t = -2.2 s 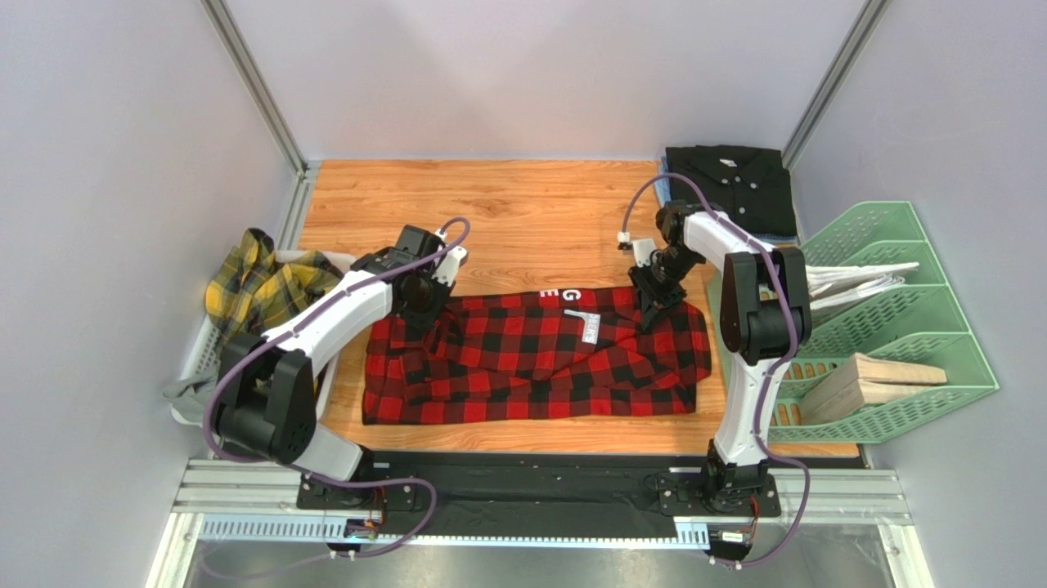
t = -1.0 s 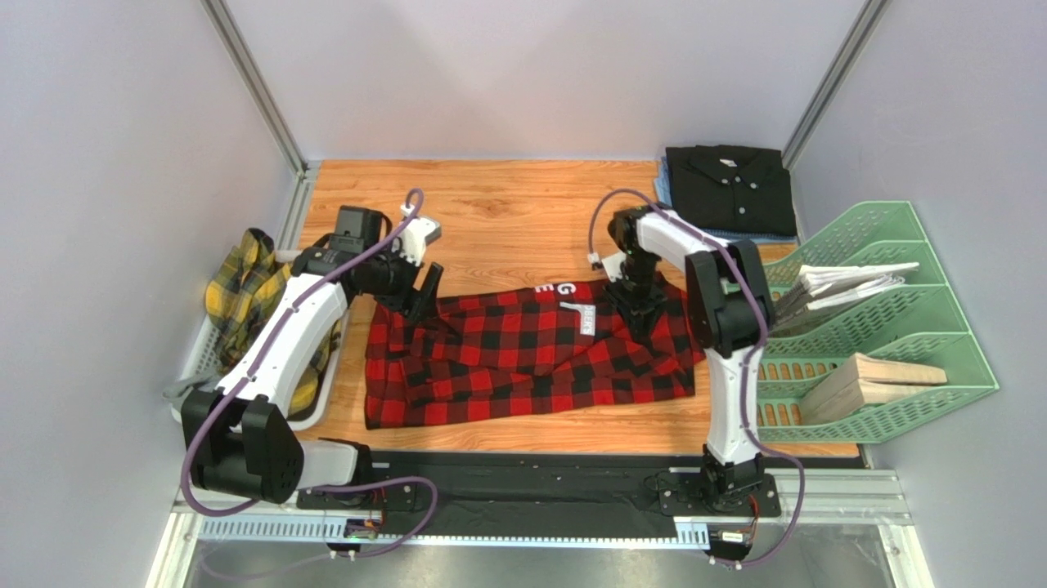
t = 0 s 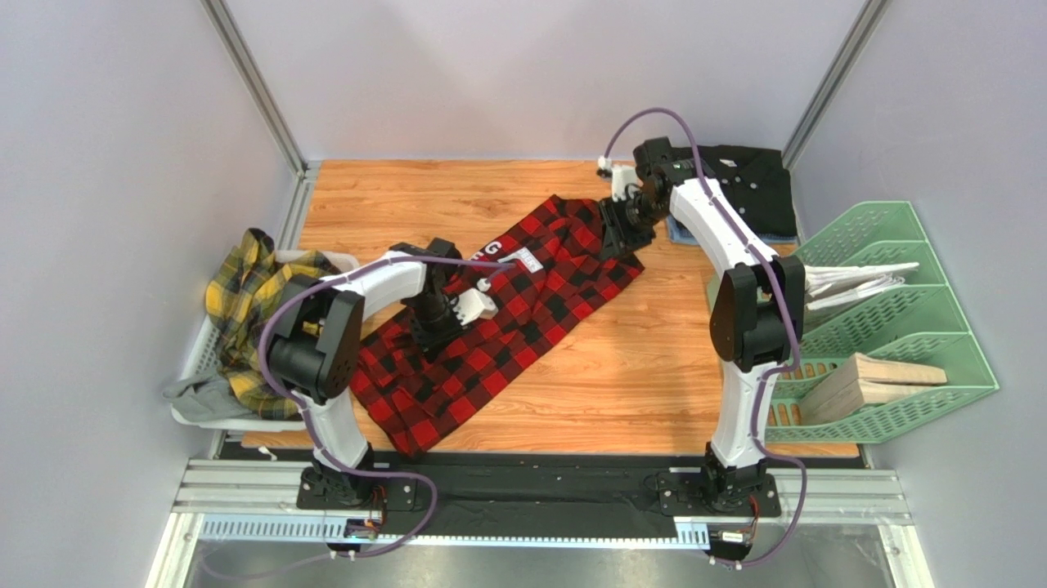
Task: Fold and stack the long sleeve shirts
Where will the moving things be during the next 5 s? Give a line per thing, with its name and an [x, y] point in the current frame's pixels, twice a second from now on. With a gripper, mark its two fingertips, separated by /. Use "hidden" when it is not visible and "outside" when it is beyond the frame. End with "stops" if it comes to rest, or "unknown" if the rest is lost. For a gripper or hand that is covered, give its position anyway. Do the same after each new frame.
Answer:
red and black plaid shirt: [494, 323] [507, 327] [509, 328] [509, 312] [534, 314] stops
robot's left gripper: [430, 357]/[432, 362] [511, 372]/[512, 374] [476, 326]/[481, 336] [462, 356]/[463, 361] [528, 381]/[528, 386] [504, 325]/[501, 381] [487, 401]/[467, 445] [494, 411]/[471, 451] [496, 414]/[474, 452] [491, 400]/[473, 440] [504, 352]/[500, 387]
robot's right gripper: [604, 259]/[614, 257] [615, 288]/[623, 287] [599, 291]/[604, 289] [580, 249]/[584, 247] [626, 212]/[640, 208] [637, 220]/[669, 194] [632, 446]/[620, 395] [623, 456]/[603, 411] [617, 455]/[597, 410] [606, 425]/[593, 377] [595, 371]/[594, 345]

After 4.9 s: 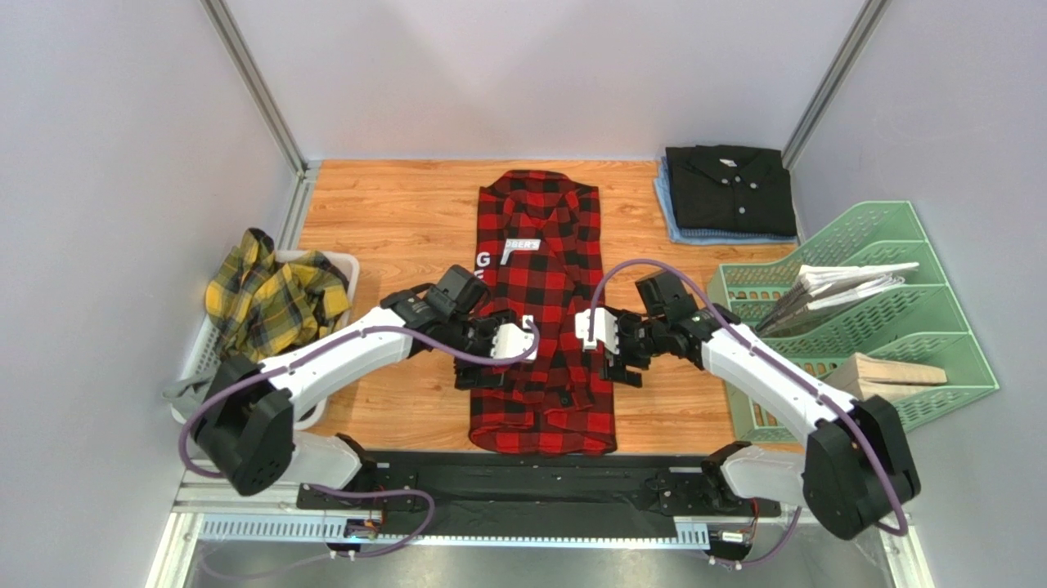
red and black plaid shirt: [542, 315] [542, 315] [538, 294] [538, 294] [538, 294] [537, 290] [540, 294] [543, 287] [545, 269] stops
robot's left gripper: [501, 350]/[495, 389] [499, 344]/[500, 372] [494, 313]/[500, 337] [482, 330]/[476, 375] [492, 379]/[476, 421] [498, 377]/[495, 388] [493, 391]/[493, 391] [490, 391]/[490, 391] [503, 285]/[503, 285] [502, 284]/[502, 284] [483, 239]/[495, 255]
robot's right gripper: [602, 380]/[601, 341] [592, 353]/[592, 334] [589, 324]/[590, 306] [604, 357]/[603, 310] [601, 420]/[588, 374] [581, 386]/[578, 376] [586, 386]/[586, 386] [592, 391]/[592, 391] [578, 277]/[578, 277] [582, 285]/[582, 285] [581, 261]/[595, 240]

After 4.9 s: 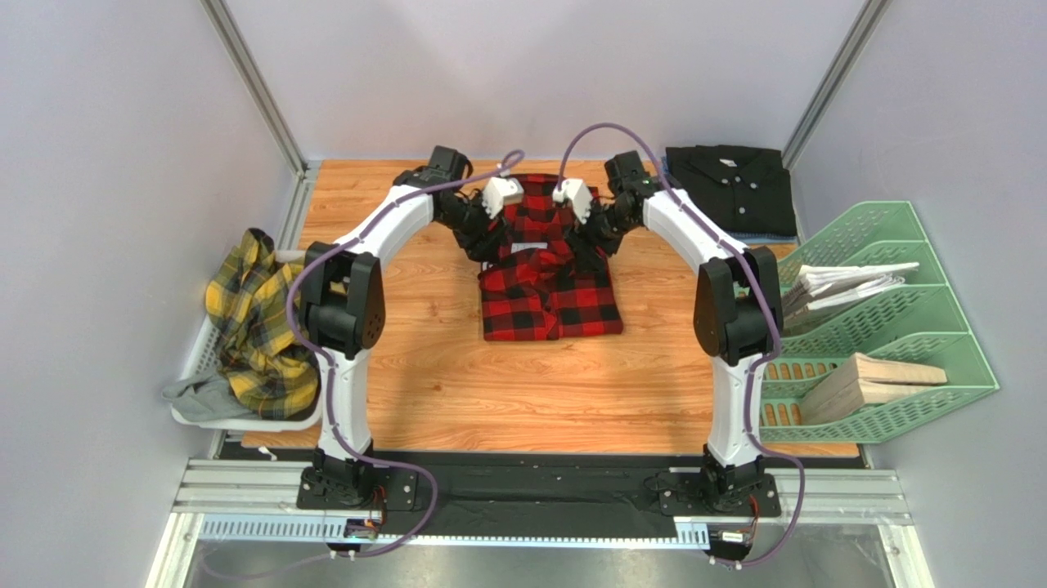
robot's left gripper: [489, 243]/[499, 261] [496, 272]/[507, 278] [495, 277]/[509, 276] [523, 322]/[532, 321] [512, 342]/[523, 330] [518, 336]/[528, 333] [487, 342]/[500, 335] [470, 325]/[474, 347] [480, 340]/[476, 360] [482, 336]/[482, 336] [484, 334]/[484, 334]
robot's right gripper: [580, 270]/[591, 247] [577, 276]/[584, 274] [558, 309]/[564, 312] [558, 302]/[566, 308] [559, 328]/[566, 337] [554, 321]/[560, 328] [551, 344]/[558, 351] [588, 337]/[594, 324] [583, 368]/[583, 352] [586, 349]/[586, 349] [595, 347]/[595, 347]

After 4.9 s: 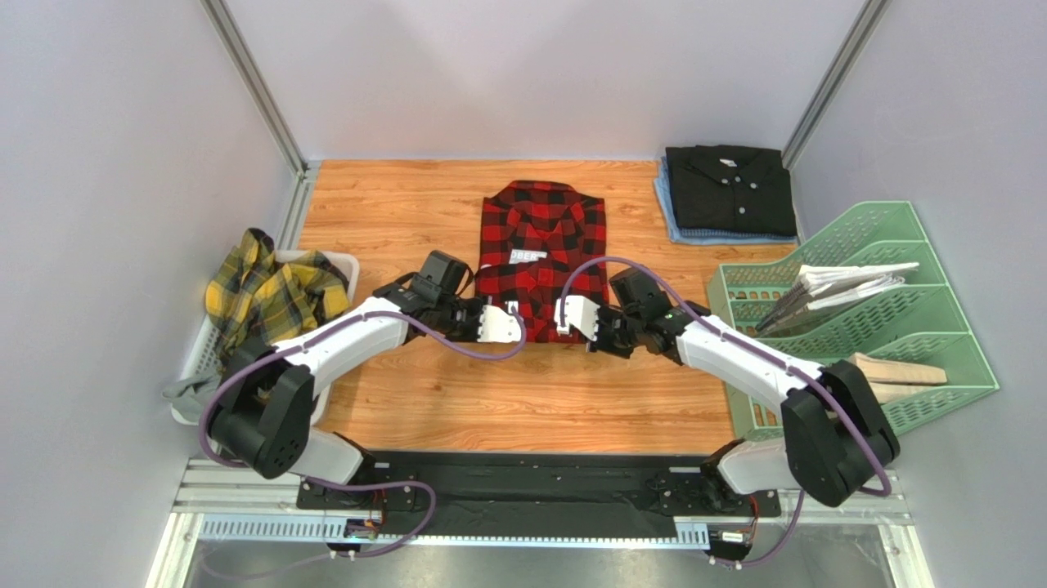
red and black plaid shirt: [543, 266] [527, 310] [520, 305] [515, 325] [515, 342] [515, 348] [515, 350] [514, 340] [512, 340] [511, 364] [510, 371]
robot's left gripper: [484, 331]/[484, 331] [471, 353]/[471, 353] [468, 310]/[468, 310] [467, 324]/[467, 324] [459, 320]/[461, 332] [506, 327]/[504, 346] [505, 350]/[505, 353] [501, 322]/[501, 322] [500, 326]/[500, 326] [497, 358]/[497, 358] [498, 354]/[498, 354]
robot's right gripper: [594, 344]/[594, 344] [596, 345]/[596, 345] [559, 292]/[559, 292] [561, 343]/[561, 343] [558, 335]/[565, 334] [533, 304]/[536, 305] [527, 311]/[529, 312] [532, 326]/[534, 326] [536, 332]/[538, 333] [542, 332]/[545, 333] [524, 318]/[526, 318]

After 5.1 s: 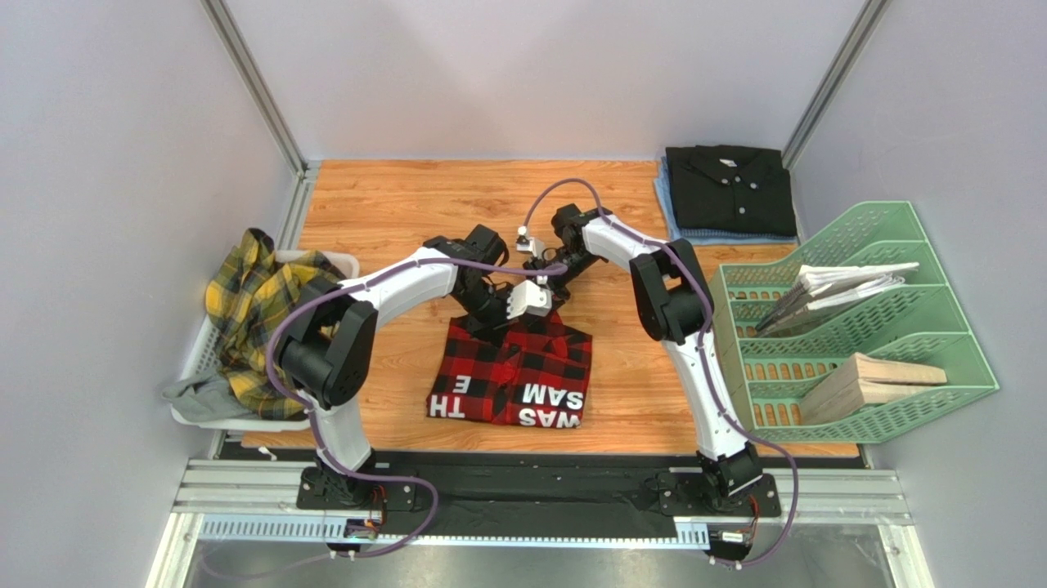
robot's left gripper: [502, 346]/[502, 346] [505, 306]/[505, 306] [508, 303]/[508, 303] [482, 276]/[486, 292] [485, 277]/[489, 285] [520, 290]/[523, 296] [527, 313]/[527, 313] [523, 316]/[523, 316] [513, 311]/[513, 311] stops
robot's right gripper: [526, 323]/[528, 323] [527, 325]/[528, 325] [531, 322]/[534, 322] [565, 314]/[575, 313] [576, 327]/[587, 327] [573, 333]/[573, 333] [579, 341]/[579, 341] [580, 342]/[580, 342] [586, 342]/[586, 342] [589, 344]/[589, 344] [593, 338]/[593, 338]

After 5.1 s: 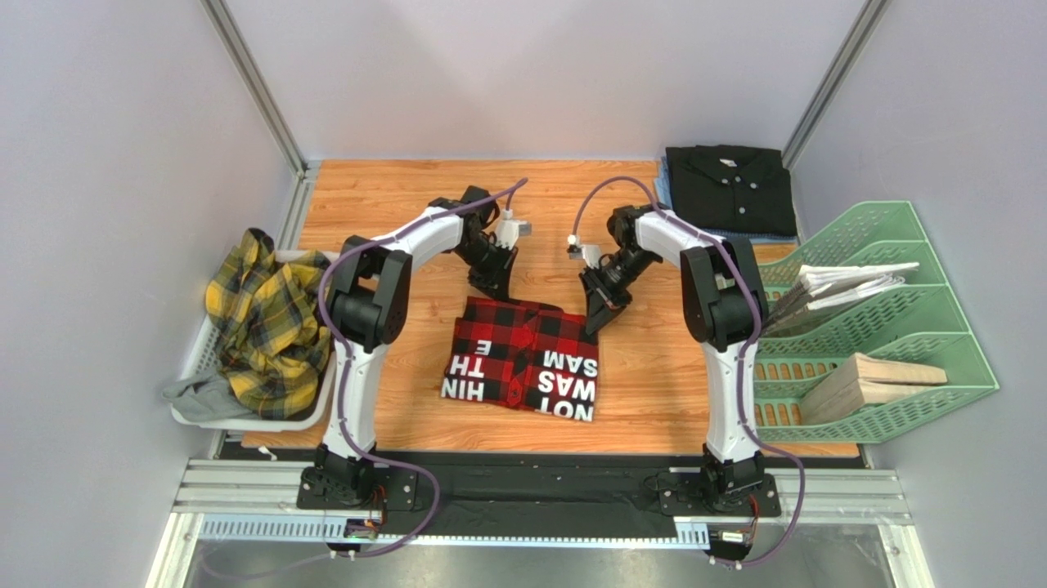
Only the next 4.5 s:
red and black plaid shirt: [522, 358] [522, 348] [522, 346] [522, 346] [538, 307] [543, 302] [569, 282] [565, 295] [566, 340] [566, 340]
robot's left gripper: [508, 305]/[508, 305] [512, 294]/[512, 294] [468, 254]/[479, 257] [480, 329]/[484, 329] [492, 296]/[500, 296] [502, 352]/[510, 347] [475, 308]/[485, 314] [435, 283]/[450, 284] [475, 329]/[492, 323] [506, 331]/[518, 324]
robot's right gripper: [591, 332]/[591, 332] [579, 321]/[579, 321] [581, 298]/[598, 296] [560, 315]/[569, 316] [574, 282]/[591, 288] [546, 328]/[556, 334] [568, 273]/[590, 261] [538, 300]/[551, 276] [563, 334]/[568, 309] [576, 355]/[589, 336]

